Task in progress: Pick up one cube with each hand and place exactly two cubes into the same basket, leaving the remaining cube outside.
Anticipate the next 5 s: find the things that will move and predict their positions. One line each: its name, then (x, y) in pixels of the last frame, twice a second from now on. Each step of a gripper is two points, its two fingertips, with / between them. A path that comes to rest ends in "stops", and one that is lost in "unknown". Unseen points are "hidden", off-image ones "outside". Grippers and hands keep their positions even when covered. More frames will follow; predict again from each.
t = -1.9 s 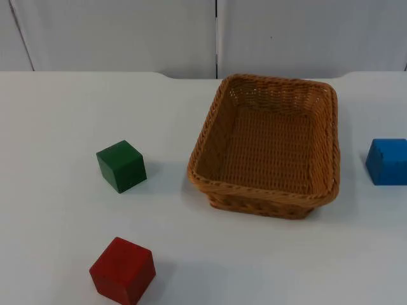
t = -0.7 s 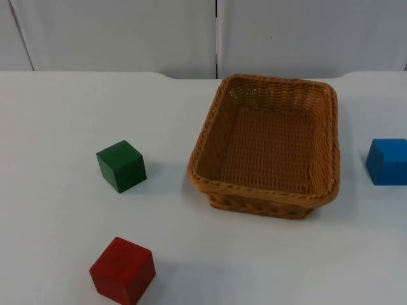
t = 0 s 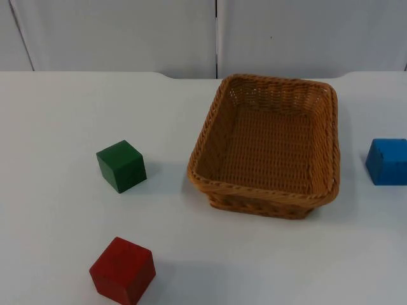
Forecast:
robot's left gripper: outside outside outside outside outside outside/(41, 16) (39, 42)/(94, 51) (62, 83)/(108, 96) (80, 104)/(119, 124) (94, 145)/(128, 168) (96, 158)/(129, 181)
robot's right gripper: outside outside outside outside outside outside outside outside (399, 151)/outside (391, 159)/outside (380, 152)/outside

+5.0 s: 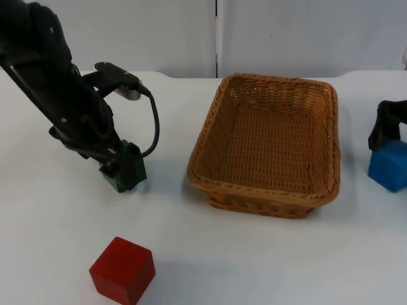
green cube: (121, 166) (121, 166) (121, 166) (117, 163) (107, 121) (86, 34) hidden hidden hidden (199, 36) (214, 62)
blue cube: (393, 165) (401, 163) (396, 162) (403, 159) (406, 87) hidden hidden hidden hidden (380, 0) (329, 9)
robot's left gripper: (96, 158)/(129, 181) (98, 167)/(130, 191) (98, 167)/(130, 191) (105, 171)/(123, 185) (93, 135)/(114, 148) (67, 43)/(94, 56) outside outside outside (157, 18)/(187, 25) (201, 81)/(228, 91)
robot's right gripper: (380, 152)/outside (380, 163)/outside (380, 162)/outside (390, 163)/outside outside outside outside outside outside outside (308, 5)/(333, 4)

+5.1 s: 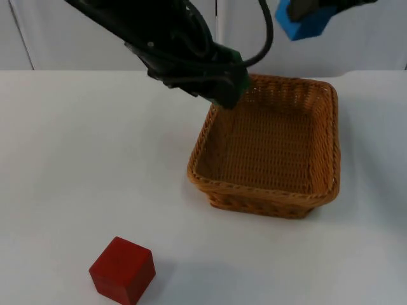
green cube: (221, 74) (232, 98) (246, 128) (252, 144) (270, 158) stops
blue cube: (307, 13) (298, 40) (291, 78) (286, 110) (264, 121) stops
robot's left gripper: (205, 92)/(232, 101) (217, 113)/(244, 121) (234, 143)/(260, 153) (233, 154)/(259, 165) (226, 137)/(270, 156) (225, 37)/(275, 58) outside outside outside outside outside
robot's right gripper: (291, 20)/(314, 18) (282, 52)/(304, 49) (280, 81)/(301, 77) (277, 114)/(298, 110) (272, 87)/(306, 82) outside outside outside outside outside outside

